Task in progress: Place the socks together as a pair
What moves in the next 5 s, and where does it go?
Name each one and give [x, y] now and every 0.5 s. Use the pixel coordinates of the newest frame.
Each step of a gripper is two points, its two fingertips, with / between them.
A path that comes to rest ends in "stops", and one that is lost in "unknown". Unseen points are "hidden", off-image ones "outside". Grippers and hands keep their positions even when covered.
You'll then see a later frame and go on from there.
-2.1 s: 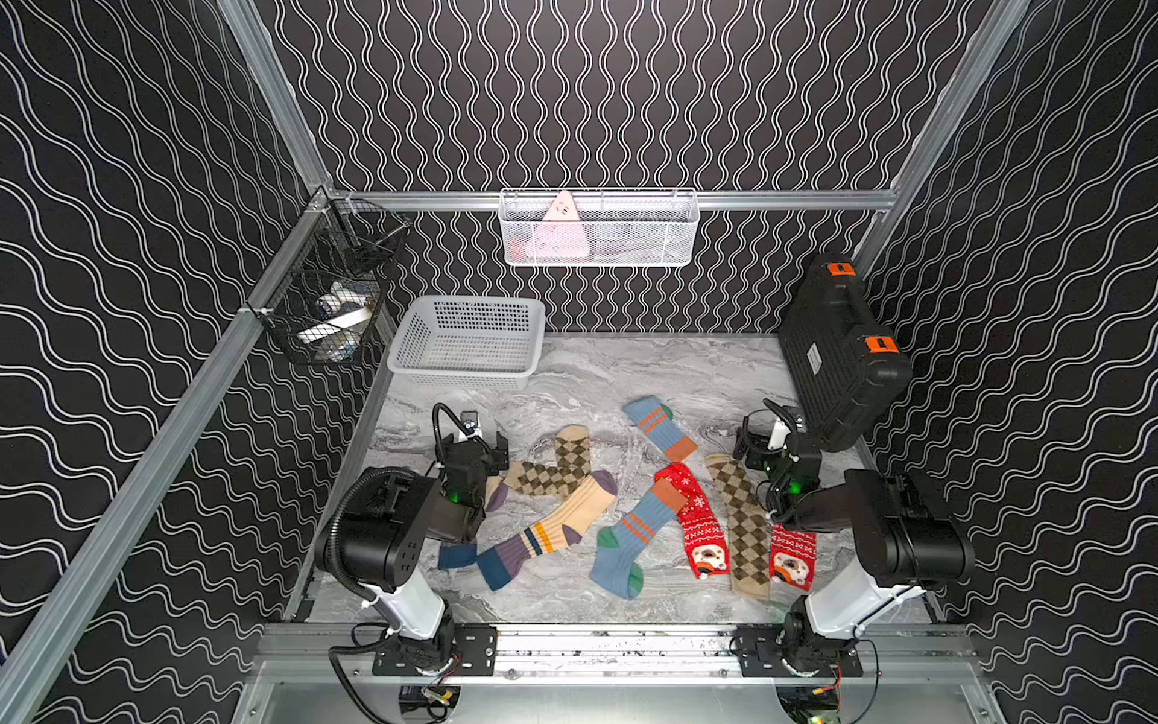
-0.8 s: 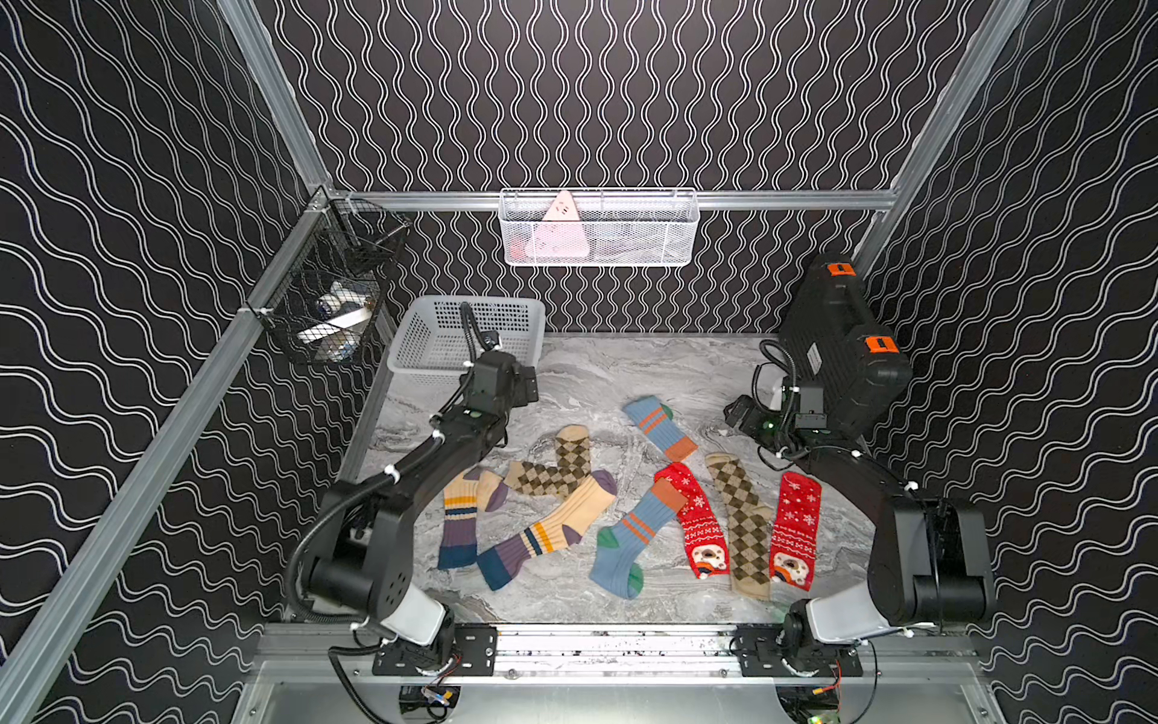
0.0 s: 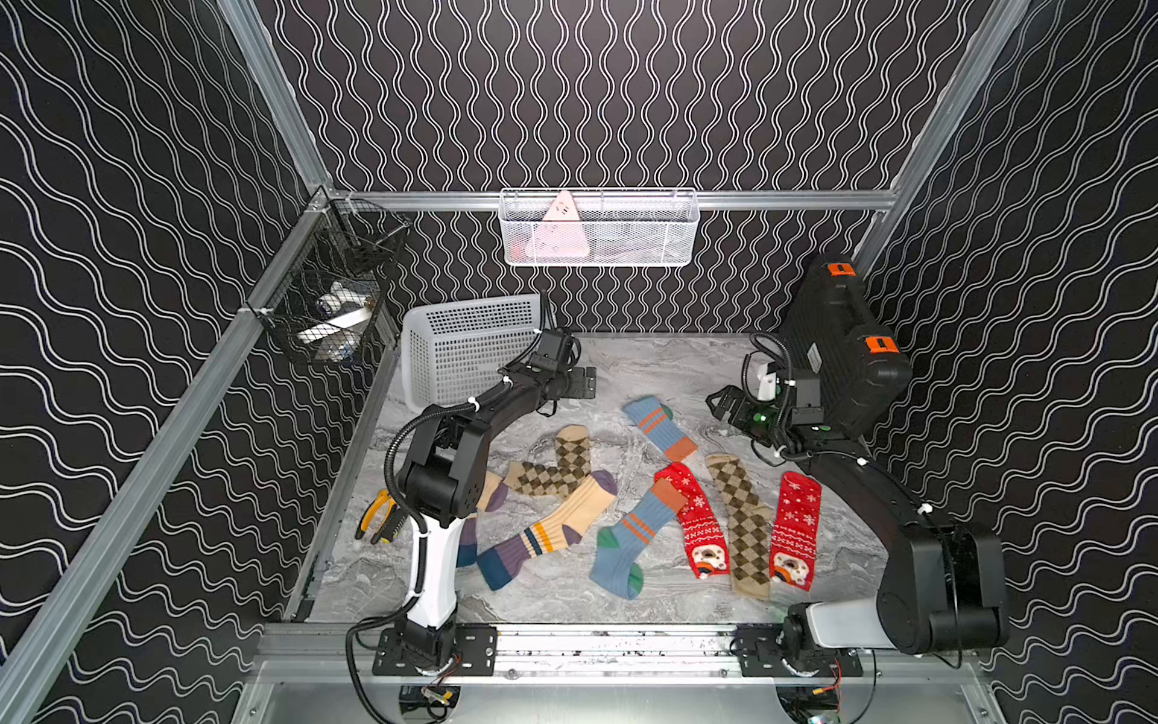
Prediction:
white plastic basket: [474, 351] [534, 371] [563, 376] [570, 376] [574, 369] [580, 355] [575, 356] [583, 357] [600, 358] [610, 360] [610, 360]
blue sock with orange cuff: [659, 427] [659, 427] [665, 430] [668, 429] [668, 429] [668, 429] [668, 429] [673, 429] [684, 428] stops
robot's left gripper: [555, 380]/[593, 382] [622, 391]/[659, 397] [630, 383]/[675, 399] [493, 448]/[535, 440] [532, 417]/[570, 412] [560, 400]/[594, 398] [541, 433]/[582, 434] [520, 457]/[562, 457] [521, 458]/[563, 458] [560, 499]/[601, 510] [554, 492]/[594, 496]
robot's right gripper: [708, 399]/[741, 418] [711, 401]/[744, 420] [703, 404]/[732, 420] [655, 388]/[685, 400] [650, 387]/[680, 398] [660, 391]/[691, 402] [644, 384]/[669, 394] [650, 378]/[659, 382] [679, 381]/[688, 384] [667, 421]/[694, 427] [657, 496]/[681, 499]

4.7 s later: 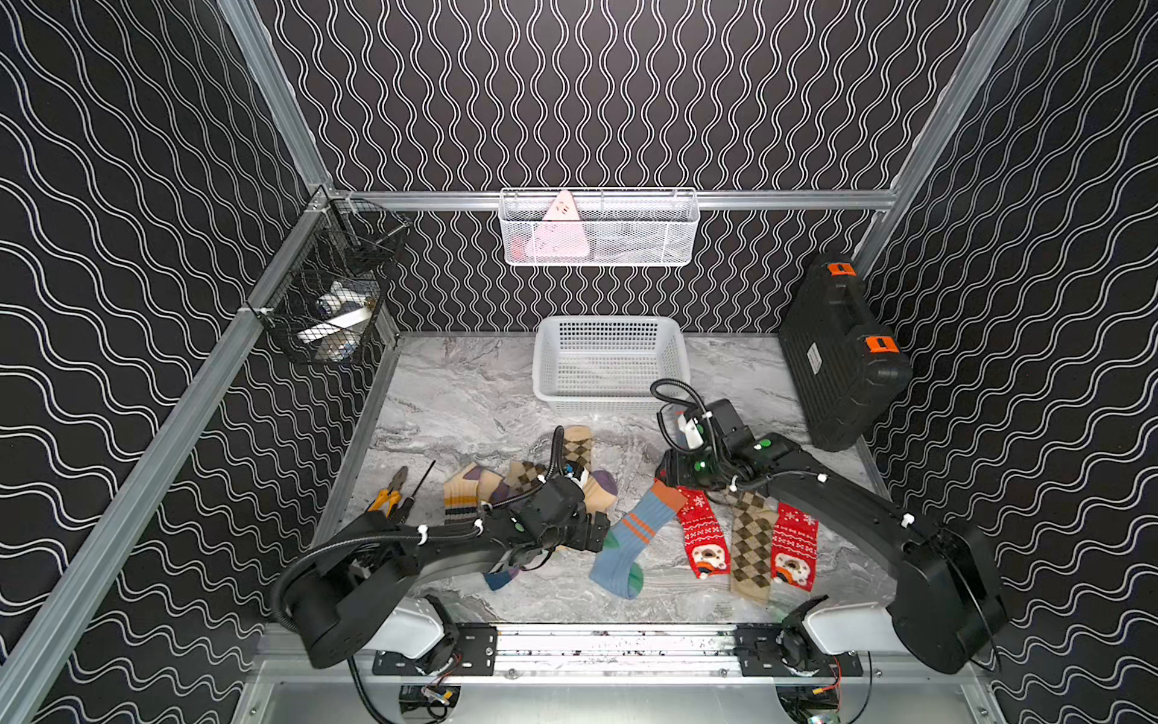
blue sock with orange cuff: [631, 539] [631, 539] [628, 539] [624, 539] [619, 539] [608, 524] [590, 469] [611, 494] [632, 520] [640, 530] [640, 530]
brown argyle sock: [555, 465] [528, 442] stops
cream and purple striped sock: [550, 530] [527, 509] stops
robot's left gripper: [568, 514]/[609, 525] [533, 486]/[574, 485] [540, 493]/[581, 497] [531, 498]/[573, 502] [526, 504]/[568, 509] [523, 507]/[565, 511] [512, 501]/[555, 504] [502, 501]/[546, 503] [558, 510]/[599, 523] [593, 511]/[634, 528] [555, 518]/[597, 528]
robot's right gripper: [658, 474]/[684, 476] [650, 500]/[672, 501] [646, 501]/[653, 501] [627, 451]/[627, 451] [632, 503]/[652, 502] [626, 495]/[627, 495] [582, 432]/[583, 432] [620, 531]/[621, 531] [671, 526]/[686, 525] [676, 504]/[697, 505] [674, 500]/[697, 500]

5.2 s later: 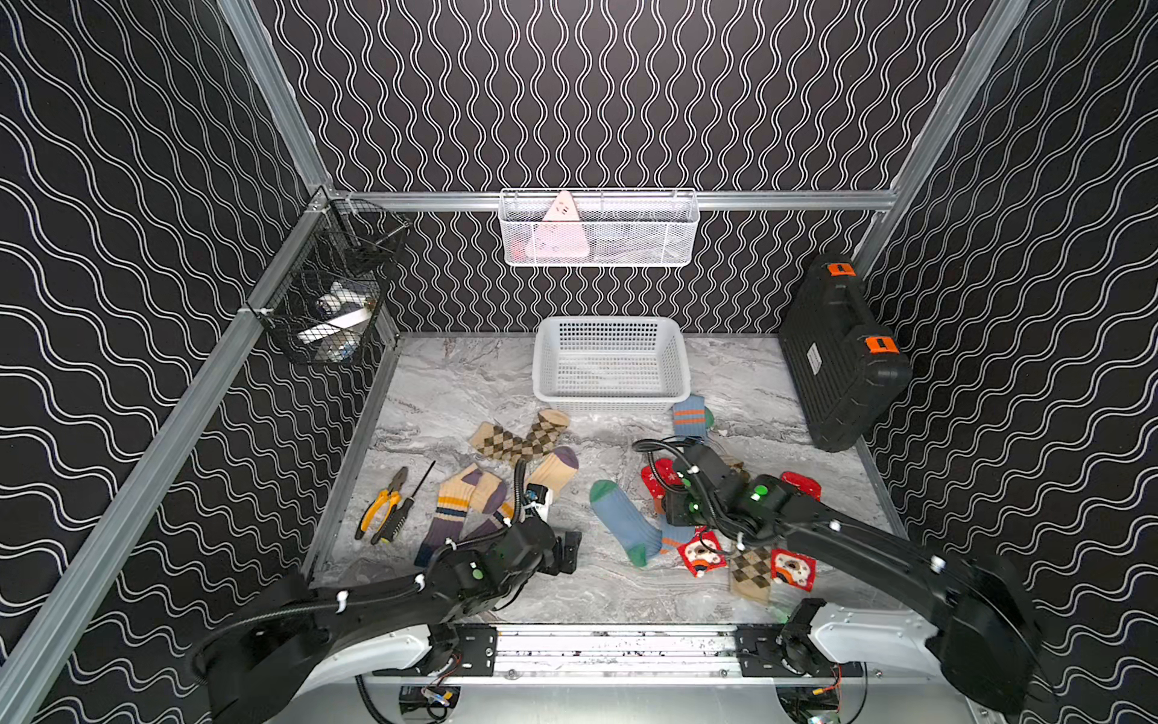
blue sock with orange cuff: [640, 530] [640, 530] [629, 535] [617, 542] [598, 552] [595, 550] [591, 553] [600, 562] stops
robot's left gripper: [538, 527]/[581, 536] [551, 512]/[593, 523] [592, 491]/[613, 496] [566, 521]/[569, 521] [550, 533]/[552, 534] [547, 530]/[550, 530] [534, 519]/[544, 520] [534, 513]/[558, 516] [575, 542]/[599, 552] [575, 545]/[599, 553] [570, 555]/[593, 562]
robot's right gripper: [664, 502]/[685, 502] [663, 508]/[668, 508] [672, 507]/[673, 507] [649, 509]/[666, 508] [624, 510]/[643, 506] [625, 504]/[626, 504] [646, 522]/[649, 521] [664, 528]/[674, 528] [664, 522]/[679, 523] [696, 497]/[711, 502] [716, 437]/[731, 444]

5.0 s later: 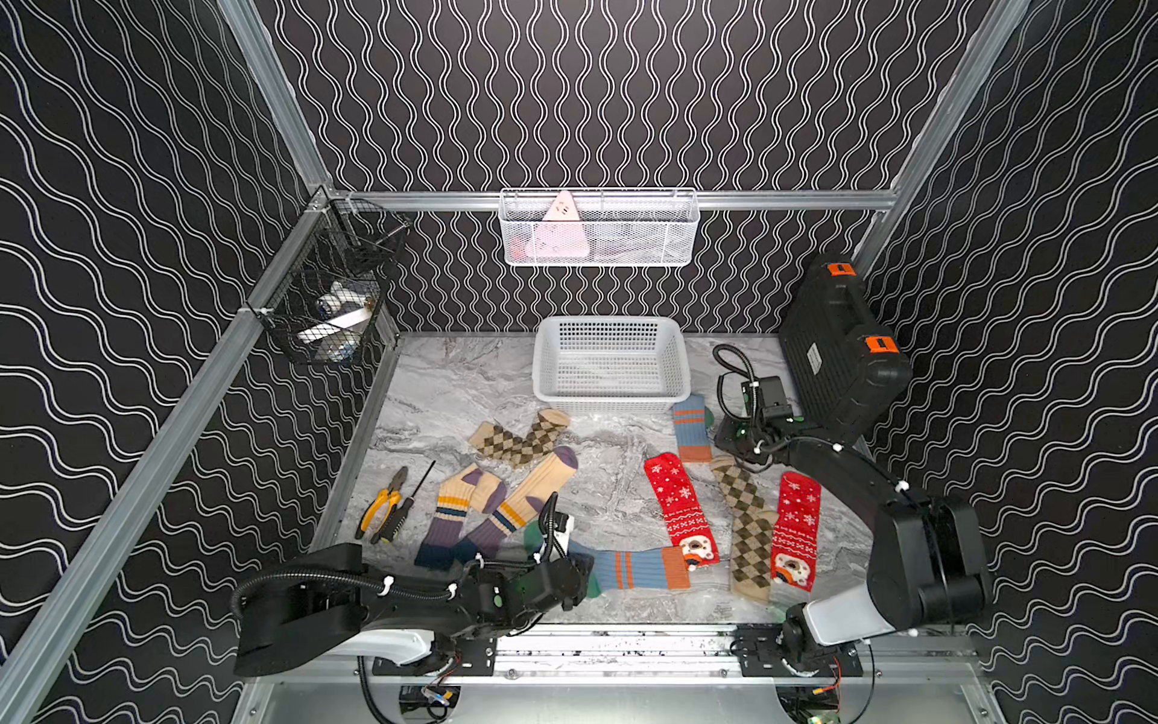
blue sock with orange cuff: [691, 427] [691, 427] [692, 425] [662, 434] [605, 453] [621, 494] [651, 488] [639, 486] [627, 484] [613, 489] [613, 487]
red Christmas sock: [680, 509] [680, 509] [680, 509] [678, 509] [668, 511] [670, 512] [670, 513] [665, 518] [661, 523] stops
robot's left gripper: [570, 555]/[593, 562] [564, 530]/[589, 536] [529, 515]/[555, 519] [508, 509]/[534, 512] [491, 502]/[518, 504] [498, 504]/[524, 507] [553, 511]/[578, 518] [601, 516]/[625, 524] [606, 498]/[607, 498] [559, 504]/[560, 504] [560, 498]/[561, 499]
robot's right gripper: [716, 437]/[731, 444] [699, 440]/[715, 447] [709, 424]/[710, 424] [656, 411]/[656, 411] [603, 429]/[604, 429] [645, 463]/[646, 463] [699, 461]/[706, 471] [717, 456]/[731, 467] [676, 479]/[692, 483] [666, 513]/[684, 511] [669, 510]/[671, 510]

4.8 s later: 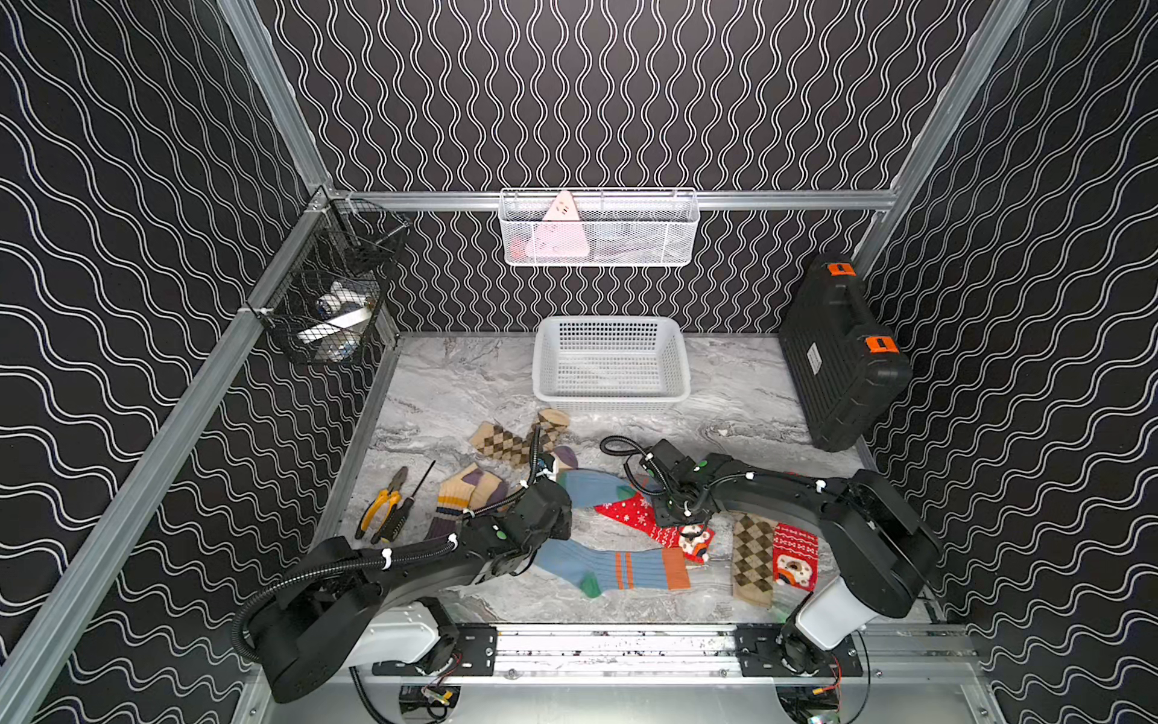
blue sock with orange cuff: [613, 489] [613, 485] [611, 486] [609, 487] [603, 494] [584, 519] [599, 505] [603, 501] [605, 499] [609, 497] [620, 493]
red Christmas sock: [655, 523] [651, 516] [656, 522] [658, 526] [656, 522] [654, 519] [666, 523] [670, 519] [676, 515] [679, 511] [699, 502]
robot's left gripper: [560, 501]/[561, 501] [559, 493]/[561, 493] [555, 493]/[556, 493] [551, 490]/[552, 490] [547, 481]/[549, 482] [541, 490]/[542, 491] [544, 496]/[546, 497] [536, 495]/[544, 496] [536, 496]/[545, 497] [548, 498]/[568, 500] [565, 508]/[581, 510]
robot's right gripper: [663, 517]/[679, 515] [669, 500]/[673, 500] [665, 514]/[682, 510] [672, 509]/[677, 508] [668, 503]/[669, 503] [646, 533]/[647, 533] [661, 485]/[678, 486] [678, 526]/[697, 526] [732, 488]/[732, 488] [675, 497]/[694, 501] [710, 495]/[711, 496]

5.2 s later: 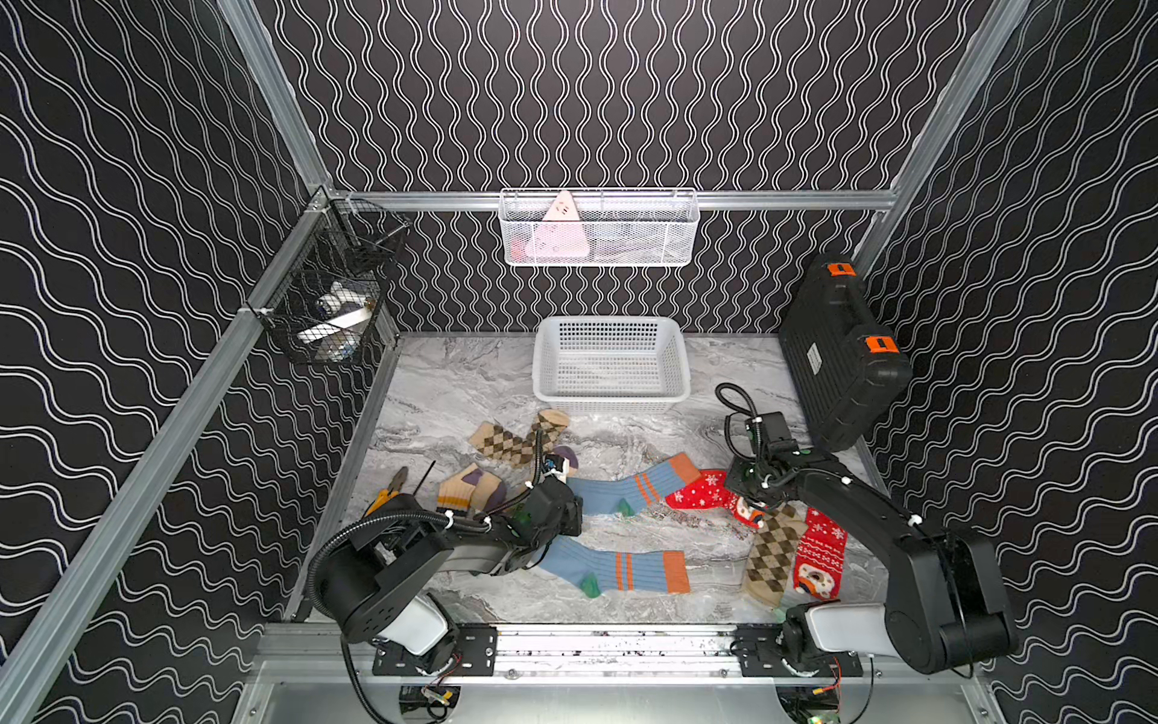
blue sock with orange cuff: [604, 565] [604, 565] [604, 565] [605, 564] [616, 555] [628, 545] stops
red Christmas sock: [717, 494] [742, 480] [729, 476] [727, 472] [728, 473] [732, 478] stops
robot's left gripper: [568, 502]/[581, 503] [545, 508]/[562, 509] [531, 513]/[552, 514] [527, 525]/[548, 525] [527, 515]/[548, 516] [518, 515]/[539, 514] [534, 503]/[554, 502] [537, 491]/[563, 491] [549, 491]/[571, 491] [570, 479]/[572, 479] [577, 498]/[578, 498]
robot's right gripper: [738, 485]/[739, 485] [756, 471]/[767, 480] [676, 520]/[696, 523] [677, 556]/[682, 556] [685, 532]/[686, 532] [693, 505]/[709, 508] [665, 472]/[681, 475] [696, 483]/[696, 483] [693, 488]/[704, 491] [697, 482]/[697, 482] [694, 491]/[694, 491]

